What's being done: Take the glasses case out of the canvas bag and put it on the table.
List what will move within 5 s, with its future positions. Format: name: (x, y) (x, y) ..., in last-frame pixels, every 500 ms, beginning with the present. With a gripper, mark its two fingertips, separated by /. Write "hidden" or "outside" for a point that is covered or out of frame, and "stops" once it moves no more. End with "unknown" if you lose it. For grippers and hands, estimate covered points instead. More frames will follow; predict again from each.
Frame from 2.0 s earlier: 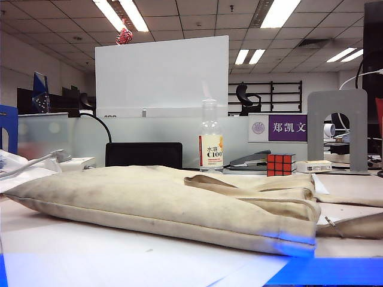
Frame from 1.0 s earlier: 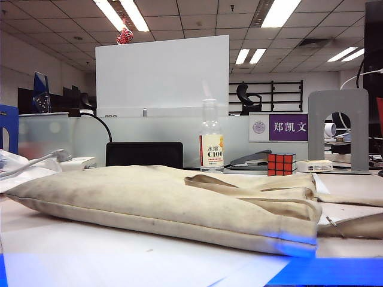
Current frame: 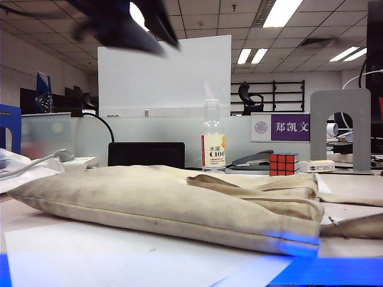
beige canvas bag: (173, 206) (173, 206) (170, 207) (163, 207) (162, 207) (163, 207) (163, 207) (163, 207) (176, 202) (192, 193) (212, 162)
white paper sheet: (139, 260) (139, 260) (136, 260) (127, 259) (126, 259) (127, 259) (127, 259) (127, 259) (140, 258) (156, 257) (156, 257)
robot's left gripper: (163, 47)/(178, 39) (174, 122)/(208, 113) (187, 166)/(220, 159) (170, 191)/(202, 192) (184, 193)/(184, 193) (205, 80)/(207, 79) (165, 183)/(191, 185) (175, 193)/(201, 194) (191, 196)/(194, 196) (209, 29)/(212, 27) outside

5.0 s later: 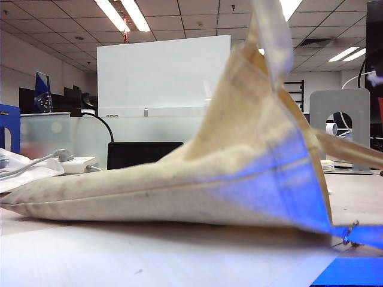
beige canvas bag: (212, 161) (194, 134) (192, 132) (212, 126) (214, 128) (233, 126) (253, 120) (297, 119) (313, 111) (304, 105) (296, 103)
white paper sheet: (156, 257) (156, 257) (156, 257) (197, 251) (198, 251) (200, 251) (200, 251) (201, 251) (217, 251) (214, 253) (201, 254)
robot's right gripper: outside (297, 40)/(297, 41) (218, 94)/(219, 95) (271, 119)/(271, 119) (181, 94)/(182, 95) (221, 54)/(221, 55) (226, 92)/(226, 93) (283, 38)/(283, 39) (291, 173)/(294, 174) (256, 102)/(280, 110) (257, 62)/(279, 78)

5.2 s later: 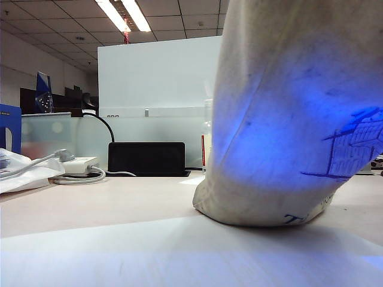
beige canvas bag: (293, 105) (321, 105) (358, 111) (341, 113) (341, 115) (345, 116) (325, 115) (313, 100) (312, 68) (301, 56) (286, 50)
white paper sheet: (191, 254) (214, 255) hidden hidden hidden hidden hidden hidden hidden hidden hidden
robot's left gripper: outside outside outside outside outside outside outside (149, 57)/(152, 57) (114, 44)/(116, 44) (195, 31)/(198, 29) (144, 38)/(146, 37)
robot's right gripper: (249, 94)/(266, 101) (336, 158)/(355, 155) (361, 169)/outside (316, 161)/(364, 163) (303, 198)/(348, 197) (354, 220)/outside (294, 165)/(326, 178) outside/(291, 21) outside outside outside

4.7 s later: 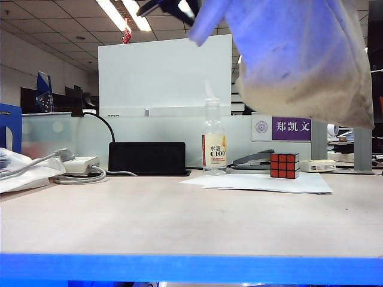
beige canvas bag: (296, 54) (280, 53) (239, 179) (155, 129) (58, 134) (44, 132) (50, 129) (51, 129) (94, 118) (102, 147) (98, 167)
blue cartoon glasses case: hidden hidden hidden hidden (323, 90) (304, 133) (297, 182) (279, 193) stops
robot's left gripper: (205, 30)/(207, 29) (108, 46)/(110, 45) (179, 19)/(180, 18) outside outside outside outside outside outside (118, 7)/outside (134, 34)/(170, 3)
robot's right gripper: outside outside outside outside (289, 78)/(315, 88) (272, 143)/(300, 147) (262, 193)/(290, 194) (244, 189)/(277, 194) (236, 96)/(269, 107) (251, 24)/(284, 40) (261, 19)/(296, 38)

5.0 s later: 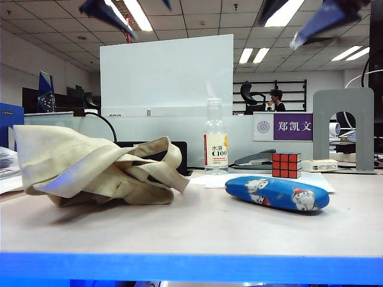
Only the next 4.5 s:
robot's left gripper: (134, 33)/(170, 2) outside outside outside outside outside outside outside outside outside
robot's right gripper: (261, 18)/(296, 37) outside outside outside outside outside outside outside stops

